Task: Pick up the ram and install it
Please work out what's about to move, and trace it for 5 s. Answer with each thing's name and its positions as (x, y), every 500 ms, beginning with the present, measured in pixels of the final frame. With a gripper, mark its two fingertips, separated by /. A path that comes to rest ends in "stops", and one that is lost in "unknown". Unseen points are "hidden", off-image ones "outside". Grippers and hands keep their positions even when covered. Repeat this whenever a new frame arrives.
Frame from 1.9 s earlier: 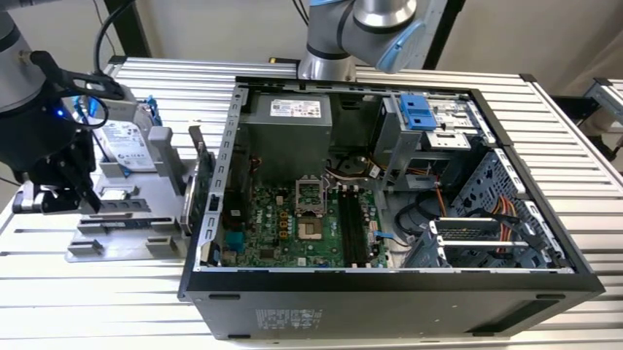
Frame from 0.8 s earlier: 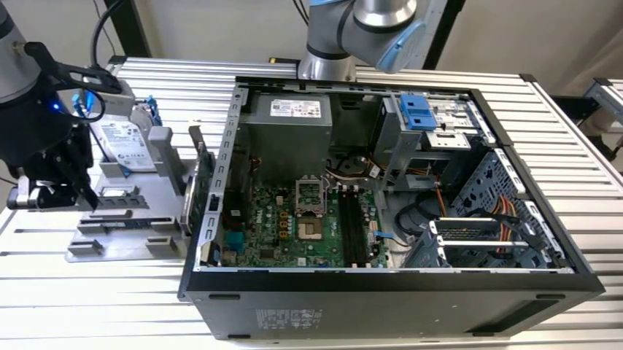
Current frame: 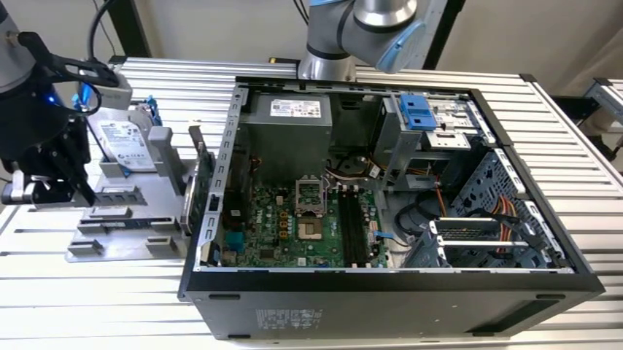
RAM stick: (90, 198) (88, 196) (86, 194) (84, 192) (83, 189) (81, 185) (79, 182) (78, 180) (77, 178) stops
gripper: (86, 202)/(86, 202) (84, 199)/(84, 199) (82, 197)/(82, 197) (81, 194)/(81, 194) (80, 192)/(80, 192) (79, 188)/(79, 188) (77, 184)/(77, 184) (75, 182)/(75, 182) (74, 179)/(74, 179) (72, 177)/(72, 177) (71, 175)/(71, 175)

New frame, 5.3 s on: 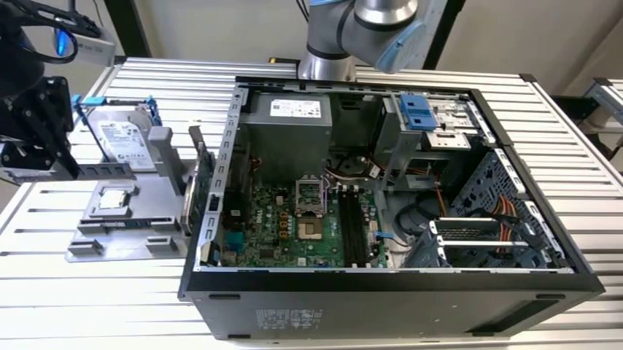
RAM stick: (74, 172) (72, 171) (71, 169) (69, 168) (68, 166) (66, 165) (65, 164) (64, 162) stops
gripper: (70, 174)/(70, 174) (69, 173)/(69, 173) (68, 171)/(68, 171) (67, 170)/(67, 170) (66, 168)/(66, 168) (65, 167)/(65, 167) (64, 166)/(64, 166) (63, 164)/(63, 164) stops

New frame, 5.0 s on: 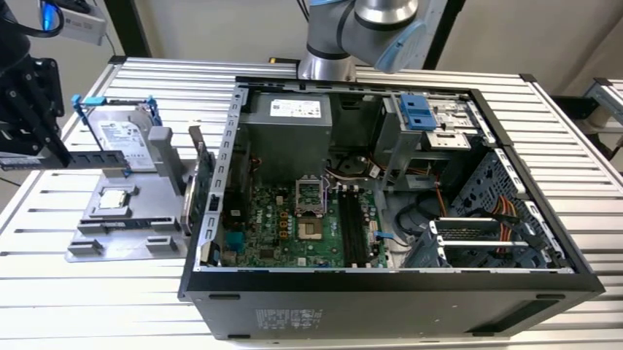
RAM stick: (61, 160) (60, 159) (59, 157) (57, 156) (56, 154) (54, 152) (53, 151) (53, 151) (53, 151) (55, 151) (58, 151)

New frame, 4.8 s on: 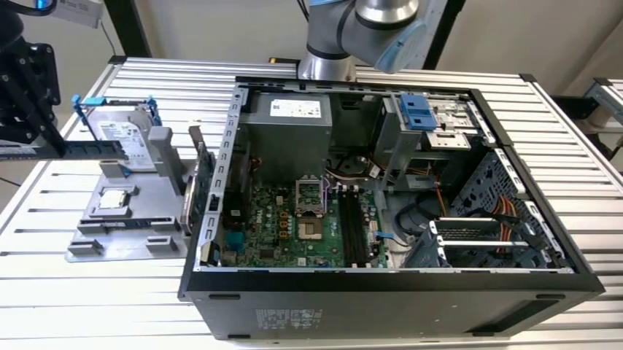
RAM stick: (56, 151) (61, 151) (66, 151) (72, 151) (77, 151) (83, 151) (85, 151) (85, 151) (87, 151) (92, 151) (96, 151)
gripper: (56, 152)/(56, 152) (61, 152)/(61, 152) (65, 152)/(65, 152) (70, 152)/(70, 152) (76, 152)/(76, 152) (82, 152)/(82, 152) (83, 152)/(83, 152) (84, 152)/(84, 152) (86, 152)/(86, 152) (89, 152)/(89, 152) (94, 152)/(94, 152)

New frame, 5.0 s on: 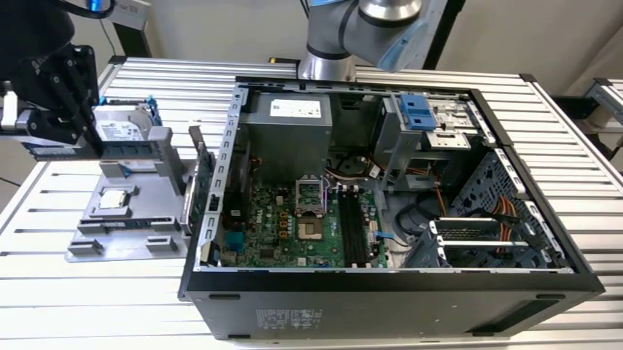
RAM stick: (96, 151) (101, 151) (105, 151) (109, 151) (113, 151) (117, 151) (122, 151) (126, 151) (130, 151) (134, 151) (138, 151)
gripper: (94, 152)/(94, 152) (99, 152)/(99, 152) (105, 152)/(105, 152) (110, 153)/(110, 153) (114, 153)/(114, 153) (118, 153)/(118, 153) (122, 153)/(122, 153) (126, 153)/(126, 153) (130, 153)/(130, 153) (134, 153)/(134, 153) (138, 153)/(138, 153)

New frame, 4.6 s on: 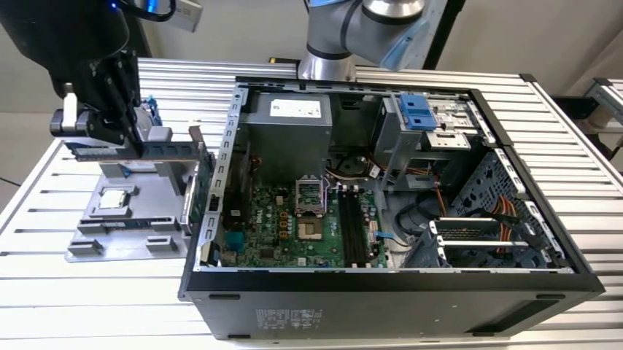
RAM stick: (135, 151) (139, 151) (143, 151) (146, 152) (150, 152) (154, 152) (157, 152) (162, 152) (166, 152) (171, 152) (176, 152)
gripper: (135, 153)/(135, 153) (139, 153)/(139, 153) (142, 153)/(142, 153) (146, 153)/(146, 153) (150, 153)/(150, 153) (153, 153)/(153, 153) (157, 153)/(157, 153) (162, 153)/(162, 153) (167, 153)/(167, 153) (172, 153)/(172, 153) (176, 154)/(176, 154)

